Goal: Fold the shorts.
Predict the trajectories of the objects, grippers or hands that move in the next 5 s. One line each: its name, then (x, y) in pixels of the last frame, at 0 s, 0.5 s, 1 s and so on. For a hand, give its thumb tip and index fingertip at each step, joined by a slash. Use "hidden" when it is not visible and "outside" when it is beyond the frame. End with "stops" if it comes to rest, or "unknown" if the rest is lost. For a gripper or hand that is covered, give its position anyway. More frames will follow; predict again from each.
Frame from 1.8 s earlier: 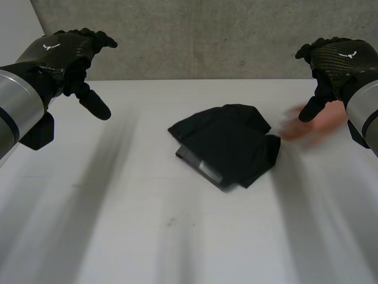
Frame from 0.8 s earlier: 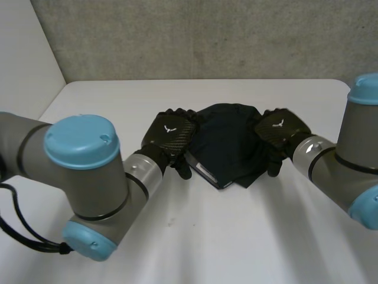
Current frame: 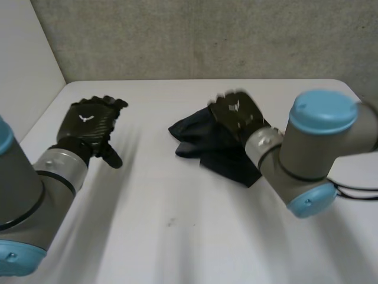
dark shorts: (223, 146) (217, 163) (213, 180) (214, 182) (211, 176) (217, 176) (219, 176) (218, 176) (207, 168) (187, 148) (160, 103)
left robot hand: (119, 165)/(126, 105) (92, 154)/(92, 91) (81, 151)/(77, 87) (119, 187)/(129, 123) (127, 212)/(138, 148) (163, 233)/(182, 172) (199, 252)/(219, 194) (214, 255)/(231, 222) (176, 220)/(191, 195) (117, 159)/(130, 137) (41, 50)/(50, 33)
right robot hand: (227, 129)/(211, 108) (257, 130)/(247, 112) (282, 145)/(280, 115) (228, 150)/(216, 128) (206, 112)/(198, 97) (258, 105)/(248, 64) (295, 167)/(280, 120) (302, 190)/(285, 141) (282, 190)/(269, 153) (268, 165)/(258, 142) (292, 74)/(282, 58)

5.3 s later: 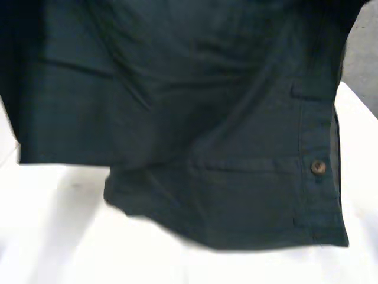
dark shorts: (189, 106) (213, 152) (216, 166) (215, 165) (213, 161) (211, 161) (209, 166) (207, 171) (211, 160) (212, 159) (217, 162)
left robot hand: outside (120, 74)/(120, 63) (139, 122)/(144, 72) (156, 232)/(168, 188) (160, 231)/(170, 189) (155, 201)/(164, 168) (150, 174)/(158, 149) (145, 146)/(152, 130) (152, 125)/(161, 106) (157, 133)/(167, 92) (137, 158)/(146, 113)
right robot hand: outside (280, 77)/(272, 62) (278, 138)/(262, 89) (307, 208)/(284, 171) (296, 203)/(280, 178) (290, 187)/(279, 170) (289, 177)/(278, 161) (288, 168)/(278, 152) (283, 139)/(274, 119) (292, 154)/(280, 113) (294, 189)/(285, 163)

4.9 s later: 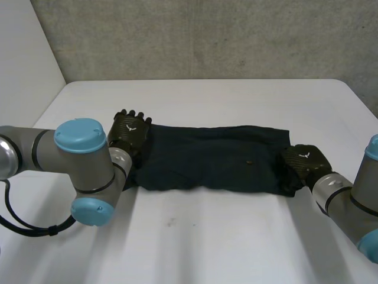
dark shorts: (210, 160) (242, 169) (232, 167) (248, 171) (243, 170) (238, 169) (239, 169) (249, 172) (249, 172) (250, 173) (232, 172)
left robot hand: (140, 163)/(149, 120) (124, 139)/(132, 83) (125, 138)/(131, 80) (147, 137)/(154, 77) (145, 143)/(152, 84) (143, 149)/(150, 90) (139, 153)/(146, 94) (134, 153)/(141, 93) (138, 163)/(146, 105) stops
right robot hand: (287, 189)/(279, 163) (321, 186)/(309, 165) (169, 186)/(154, 172) (294, 140)/(273, 99) (277, 144)/(256, 110) (261, 148)/(239, 120) (269, 147)/(246, 121) (314, 140)/(290, 108) (337, 198)/(322, 162) (335, 186)/(322, 164) (292, 141)/(280, 121)

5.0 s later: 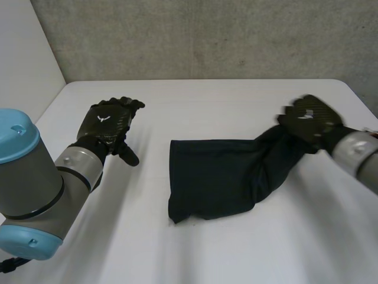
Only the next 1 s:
dark shorts: (232, 172) (220, 177) (209, 181)
left robot hand: (136, 163)/(143, 105) (149, 178)/(156, 127) (163, 192)/(170, 149)
right robot hand: (292, 141)/(280, 121) (266, 162)/(256, 134) (239, 182)/(232, 146)

